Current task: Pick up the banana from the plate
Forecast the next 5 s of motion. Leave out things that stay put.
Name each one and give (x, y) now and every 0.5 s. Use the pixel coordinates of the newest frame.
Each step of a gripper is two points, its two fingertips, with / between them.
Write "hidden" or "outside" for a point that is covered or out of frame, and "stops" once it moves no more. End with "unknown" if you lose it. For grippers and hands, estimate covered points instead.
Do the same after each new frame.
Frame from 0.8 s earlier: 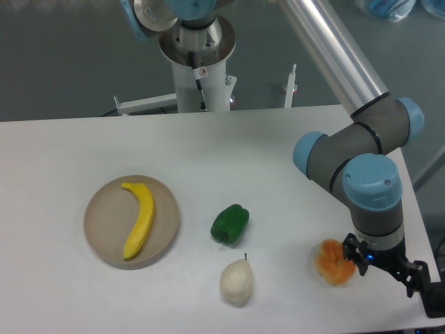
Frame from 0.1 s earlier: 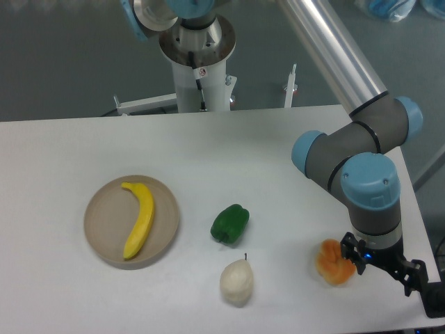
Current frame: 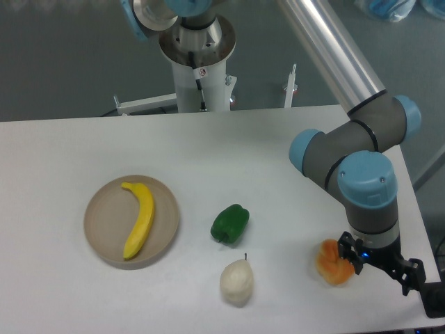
yellow banana: (141, 219) (141, 219) (141, 219) (141, 219) (141, 219) (141, 219) (141, 219) (140, 219) (138, 219) (144, 219) (223, 207)
gripper: (409, 294)/(364, 273) (365, 251)/(319, 242) (267, 217)/(224, 213) (188, 205)/(148, 200) (171, 216)/(134, 211) (164, 221)/(129, 216) (162, 221)/(128, 215) (152, 220)/(135, 217) (150, 221)/(136, 219) (151, 220)/(137, 218) (218, 212)/(204, 209)

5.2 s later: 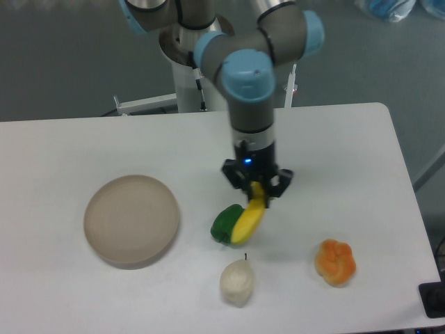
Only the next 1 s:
yellow banana: (252, 202) (309, 202) (320, 210)
gripper: (259, 206)/(245, 203) (328, 208)/(313, 204) (335, 217)/(320, 213)

